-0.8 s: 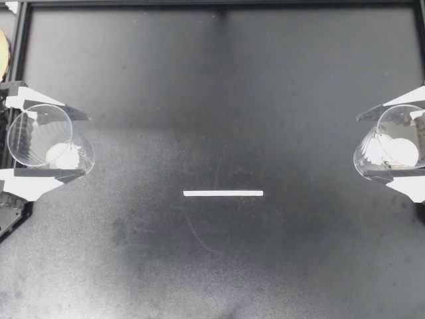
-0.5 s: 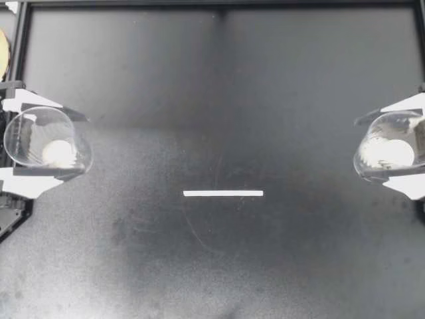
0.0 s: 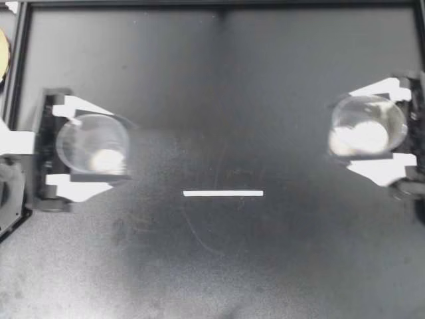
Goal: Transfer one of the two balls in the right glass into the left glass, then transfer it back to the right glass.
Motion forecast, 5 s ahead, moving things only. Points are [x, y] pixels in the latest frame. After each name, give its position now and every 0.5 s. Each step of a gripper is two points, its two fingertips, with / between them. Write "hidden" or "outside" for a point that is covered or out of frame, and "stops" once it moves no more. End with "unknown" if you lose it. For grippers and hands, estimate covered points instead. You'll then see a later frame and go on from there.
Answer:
clear plastic glass: [94, 146] [153, 153] [207, 161] [216, 162] [220, 165] [222, 166] [223, 166] [223, 166] [223, 166] [223, 166] [188, 165]
clear plastic glass: [367, 128] [323, 84] [259, 86] [240, 80] [232, 75] [231, 73] [229, 72] [229, 71] [228, 71] [237, 82] [286, 93]
white ball: [108, 164] [164, 167] [209, 171] [218, 173] [222, 178] [223, 179] [223, 178] [224, 178] [224, 178] [224, 178] [196, 173]
white ball: [370, 138] [325, 94] [262, 86] [243, 86] [235, 85] [233, 84] [231, 86] [230, 89] [229, 92] [224, 145] [184, 168]
white ball: [345, 142] [301, 88] [251, 70] [239, 63] [235, 59] [235, 58] [234, 58] [234, 59] [233, 60] [240, 76] [286, 91]
robot's left gripper: [126, 123]/[123, 179] [177, 132]/[176, 185] [221, 141]/[221, 191] [233, 143]/[233, 194] [233, 144]/[233, 195] [236, 146]/[235, 197] [236, 146]/[236, 196] [236, 146]/[236, 196] [237, 145]/[237, 196] [237, 146]/[237, 196] [212, 147]/[211, 197]
robot's right gripper: [324, 154]/[324, 98] [275, 110]/[287, 44] [220, 101]/[230, 41] [200, 97]/[209, 46] [199, 91]/[209, 46] [197, 88]/[206, 50] [196, 86]/[206, 50] [195, 84]/[205, 51] [195, 85]/[203, 55] [196, 91]/[209, 41] [256, 99]/[277, 43]

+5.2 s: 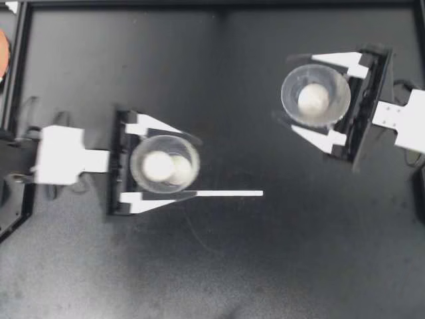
clear plastic glass: [165, 164] [153, 98] [171, 71] [176, 69] [177, 68] [177, 67] [177, 68] [177, 82] [155, 90] [115, 137] [115, 145]
clear plastic glass: [315, 96] [285, 138] [235, 163] [211, 167] [203, 169] [202, 169] [201, 169] [201, 169] [216, 172] [276, 156] [315, 144]
white ball: [177, 170] [166, 84] [173, 57] [172, 60] [172, 54] [171, 48] [171, 51] [175, 88] [156, 88] [124, 155] [125, 158]
white ball: [158, 166] [154, 103] [171, 80] [175, 81] [176, 81] [176, 83] [177, 86] [188, 155] [210, 178] [266, 164] [301, 152]
white ball: [313, 100] [276, 157] [235, 181] [210, 181] [208, 181] [206, 181] [205, 181] [203, 183] [225, 182] [283, 166] [315, 156]
robot's left gripper: [186, 138]/[183, 193] [162, 48]/[179, 105] [185, 39]/[202, 85] [187, 44]/[202, 83] [188, 47]/[202, 81] [188, 48]/[201, 81] [189, 52]/[201, 81] [188, 53]/[200, 90] [166, 48]/[183, 100] [134, 114]/[138, 166] [132, 124]/[135, 174]
robot's right gripper: [274, 115]/[291, 58] [260, 165]/[261, 113] [201, 196]/[197, 144] [184, 200]/[181, 149] [176, 201]/[173, 151] [176, 201]/[174, 150] [176, 201]/[174, 151] [176, 201]/[174, 152] [186, 204]/[184, 155] [249, 185]/[247, 135] [284, 174]/[281, 122]

